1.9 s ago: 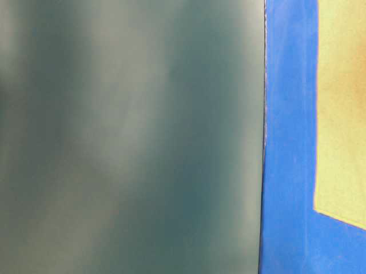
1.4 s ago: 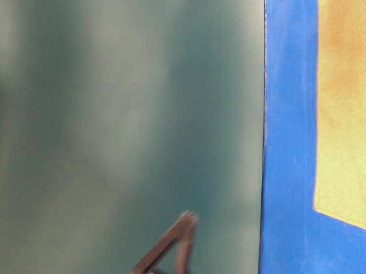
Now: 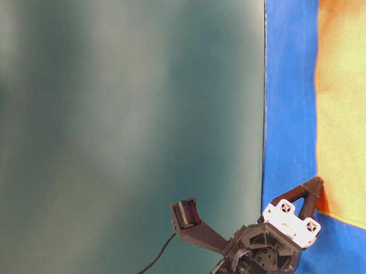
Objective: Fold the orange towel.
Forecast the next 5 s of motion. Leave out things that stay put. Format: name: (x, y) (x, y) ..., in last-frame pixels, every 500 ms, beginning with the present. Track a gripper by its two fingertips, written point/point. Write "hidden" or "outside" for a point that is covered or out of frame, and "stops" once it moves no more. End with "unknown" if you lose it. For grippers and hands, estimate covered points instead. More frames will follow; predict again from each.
orange towel: (341, 111) (333, 114) (331, 110) (344, 105) (362, 106) hidden hidden hidden hidden hidden hidden
left gripper: (319, 178)/(322, 181) (295, 184)/(299, 187) (302, 184)/(306, 188) (335, 199)/(338, 203) (365, 233)/(365, 237) (365, 249)/(365, 253) (365, 240)/(365, 245) (365, 231)/(365, 236) (365, 215)/(365, 221) (365, 224)/(365, 229) (353, 228)/(355, 233)

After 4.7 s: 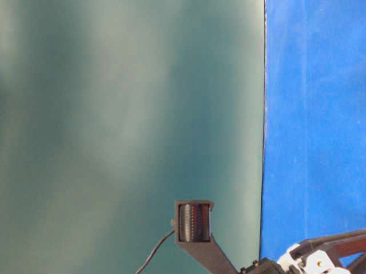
orange towel: hidden hidden (342, 141) (317, 118) (293, 95) (291, 62) (289, 35) (251, 10) (323, 9) (338, 30) (335, 54)
left gripper: (365, 229)/(365, 234) (345, 227)/(348, 232) (319, 220)/(324, 226) (272, 194)/(278, 201) (226, 167)/(234, 174) (236, 73)/(244, 76) (239, 0)/(248, 0) outside (326, 0)/(337, 0) (337, 26)/(345, 32) (350, 57)/(355, 71)
right gripper: outside outside outside outside outside outside (197, 72)/(201, 69) outside (225, 50)/(229, 48) (239, 65)/(242, 64) (255, 85)/(259, 82)

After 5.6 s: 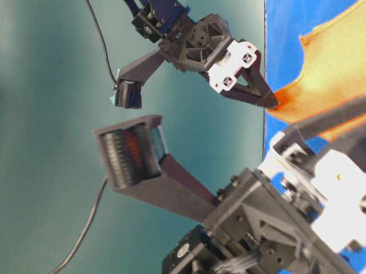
orange towel: (332, 83) (333, 83) (335, 83) (335, 83) (335, 83) (335, 83) (334, 82) (334, 82) (330, 83) (323, 84) (320, 82)
left gripper: (365, 94)/(365, 117) (313, 174)/(318, 189) (243, 245)/(251, 253) (200, 235)/(210, 243) (205, 205)/(214, 211) (250, 152)/(257, 157) (300, 132)/(306, 135) (308, 131)/(312, 134) (299, 135)/(304, 139) (285, 138)/(290, 142) (288, 140)/(294, 144)
right gripper: (275, 107)/(278, 105) (234, 54)/(238, 52) outside outside outside (267, 25)/(271, 22) (315, 40)/(319, 37) (315, 41)/(319, 38) (308, 44)/(311, 41) (293, 42)/(297, 39) (289, 26)/(293, 23)

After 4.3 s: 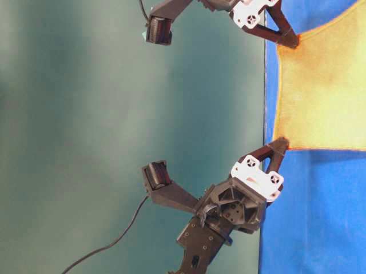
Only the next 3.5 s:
orange towel: (324, 85) (321, 83) (332, 77) (357, 69) stops
left gripper: (284, 138)/(288, 141) (287, 139)/(292, 143) (315, 142)/(318, 147) (365, 149)/(365, 155) (365, 154)/(365, 162) (332, 157)/(360, 173) (196, 241)/(205, 250) outside
right gripper: (295, 47)/(299, 45) (290, 32)/(294, 29) (288, 22)/(292, 19) outside outside outside outside outside

